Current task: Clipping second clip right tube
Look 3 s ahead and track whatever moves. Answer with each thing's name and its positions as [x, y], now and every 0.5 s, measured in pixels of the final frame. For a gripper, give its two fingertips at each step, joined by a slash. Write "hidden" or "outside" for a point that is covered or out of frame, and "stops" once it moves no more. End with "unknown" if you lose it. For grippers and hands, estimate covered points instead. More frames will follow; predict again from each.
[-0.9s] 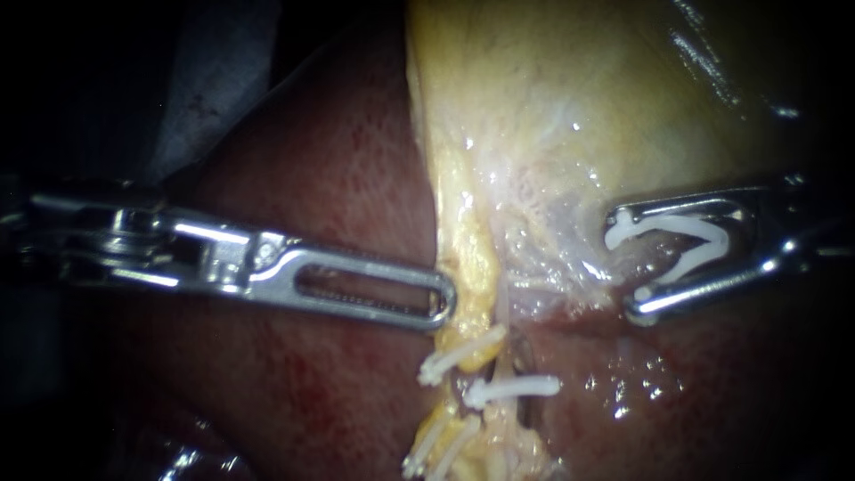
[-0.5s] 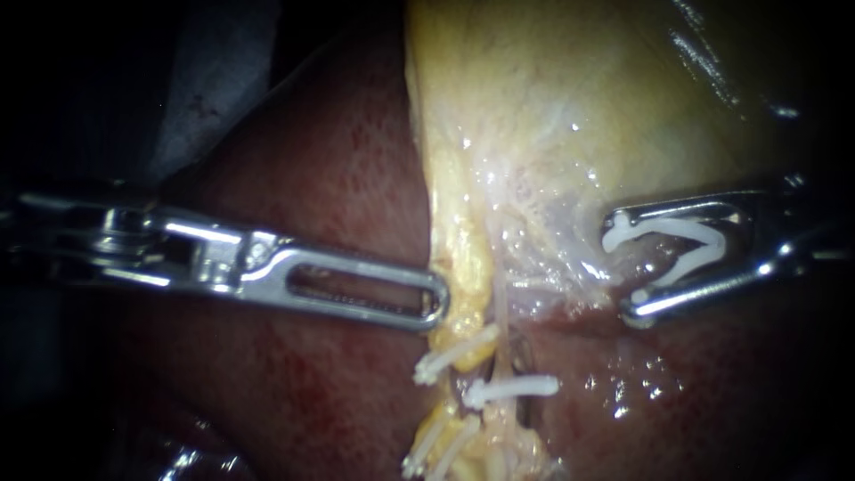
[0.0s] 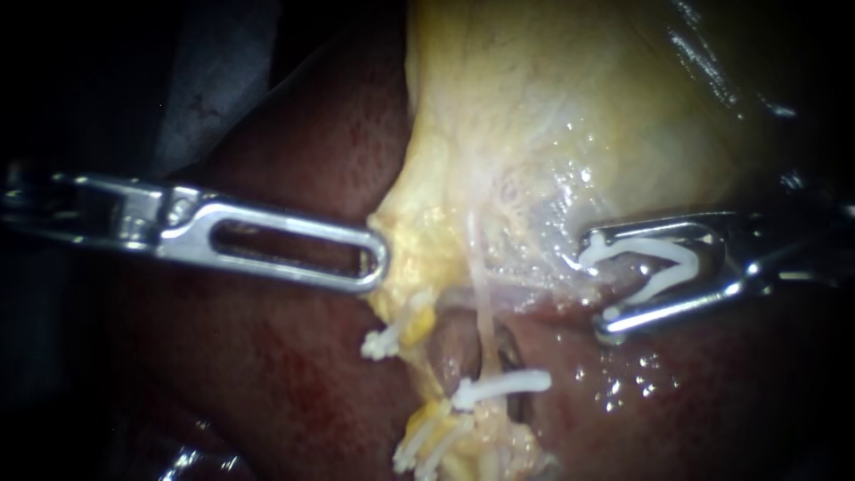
white V-shaped surgical clip: [643, 277] [589, 337] [561, 340] [533, 344] [504, 351] [490, 354] [486, 359]
right gripper: [585, 242]/[598, 330] [536, 306]/[544, 387] [510, 310]/[516, 387] [485, 313]/[488, 386] [461, 326]/[454, 393] [448, 338]/[445, 391] [441, 355]/[441, 383]

